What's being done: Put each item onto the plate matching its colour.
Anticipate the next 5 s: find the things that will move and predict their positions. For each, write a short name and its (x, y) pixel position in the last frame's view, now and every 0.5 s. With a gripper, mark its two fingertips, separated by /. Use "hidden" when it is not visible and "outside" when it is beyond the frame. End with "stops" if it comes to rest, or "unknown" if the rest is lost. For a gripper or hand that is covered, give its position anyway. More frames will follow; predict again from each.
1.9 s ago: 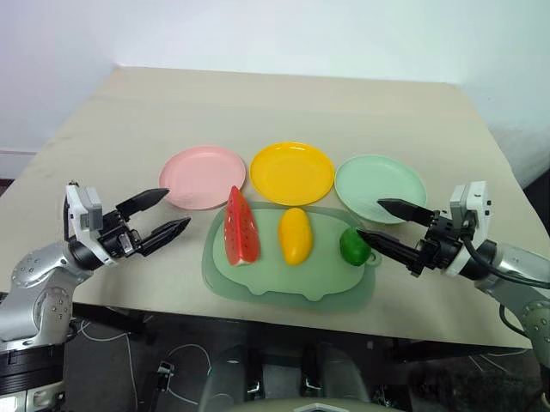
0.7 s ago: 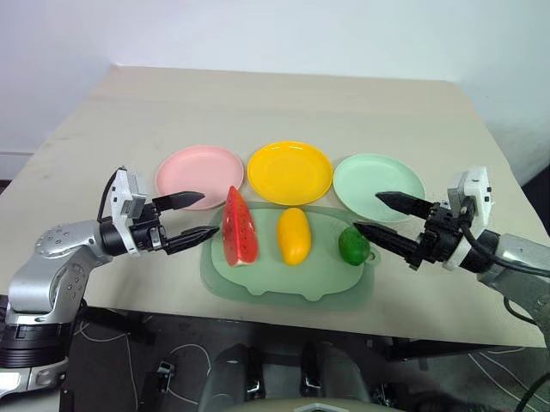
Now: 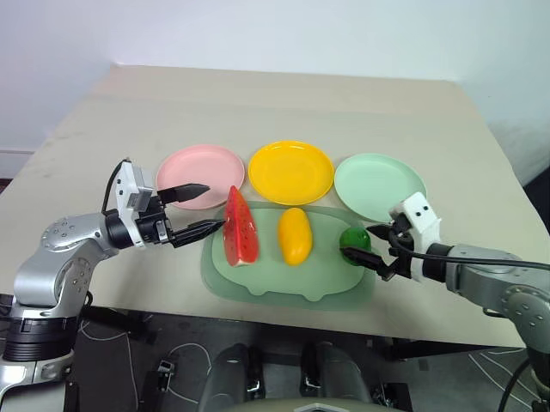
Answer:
green lime: (355, 246) (355, 242) (366, 191) (369, 182) (358, 183) hidden (348, 186) (345, 186) (341, 186) (340, 186) hidden
yellow mango: (294, 235) (294, 235) (290, 235) (286, 234) (285, 233) (285, 233) (283, 233) (282, 227) (274, 219) (276, 162) (269, 163)
red watermelon slice: (241, 228) (241, 228) (236, 229) (232, 229) (231, 228) (231, 228) (229, 228) (229, 228) stops
left gripper: (211, 188)/(226, 221) (207, 200)/(223, 233) (202, 203)/(218, 236) (202, 203)/(217, 236) (199, 204)/(215, 237) (202, 197)/(218, 230) (207, 193)/(223, 226) (206, 196)/(221, 230) (205, 197)/(220, 231) (195, 196)/(212, 229) (191, 198)/(210, 230)
right gripper: (365, 228)/(339, 249) (361, 233)/(337, 251) (370, 186)/(346, 201) (372, 173)/(351, 189) (387, 167)/(359, 179) (327, 181)/(300, 194) (296, 205)/(269, 217) (292, 219)/(266, 241) (287, 217)/(264, 237) (288, 164)/(267, 181) (278, 163)/(257, 182)

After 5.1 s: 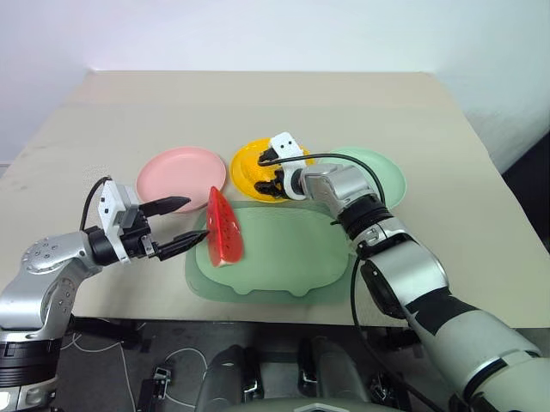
red watermelon slice: (224, 229) (224, 229) (225, 229) (226, 228) (227, 227) (239, 225) (239, 226) (241, 222) (242, 219) (237, 221) (235, 205)
left gripper: (191, 199)/(210, 231) (192, 197)/(211, 229) (194, 195)/(204, 230) (198, 195)/(195, 234) (210, 195)/(195, 235) (242, 200)/(221, 236) (241, 188)/(221, 226) (246, 196)/(221, 231) (253, 213)/(221, 242) (253, 221)/(222, 249) (249, 197)/(232, 222)
right gripper: (275, 166)/(254, 185) (284, 160)/(260, 176) (296, 155)/(271, 175) (307, 165)/(284, 189) (316, 172)/(294, 198) (319, 173)/(297, 201) (321, 176)/(297, 203) (323, 177)/(298, 205) (326, 180)/(301, 208) stops

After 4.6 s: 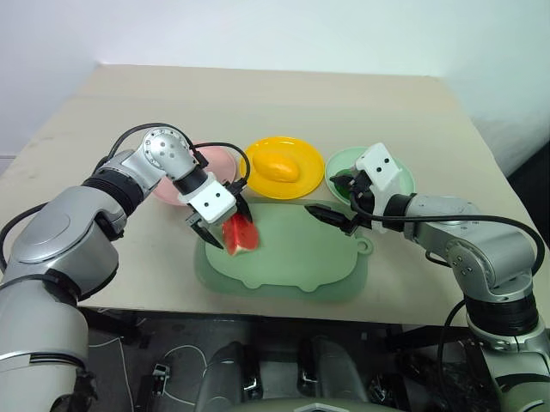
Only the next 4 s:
red watermelon slice: (236, 221) (235, 202) (225, 184) (180, 175) (180, 164) (188, 161) (190, 161) (186, 162) (191, 162)
left gripper: (253, 222)/(223, 249) (248, 193)/(233, 218) (235, 166)/(234, 190) (188, 158)/(194, 176) (188, 150)/(195, 163) (194, 147)/(203, 161) (191, 144)/(207, 168) (179, 120)/(199, 150) (187, 168)/(207, 199)
right gripper: (329, 179)/(304, 206) (327, 177)/(302, 205) (323, 177)/(298, 204) (310, 181)/(288, 211) (306, 185)/(285, 215) (310, 186)/(287, 215) (311, 186)/(288, 214) (311, 186)/(289, 214) (320, 189)/(297, 219)

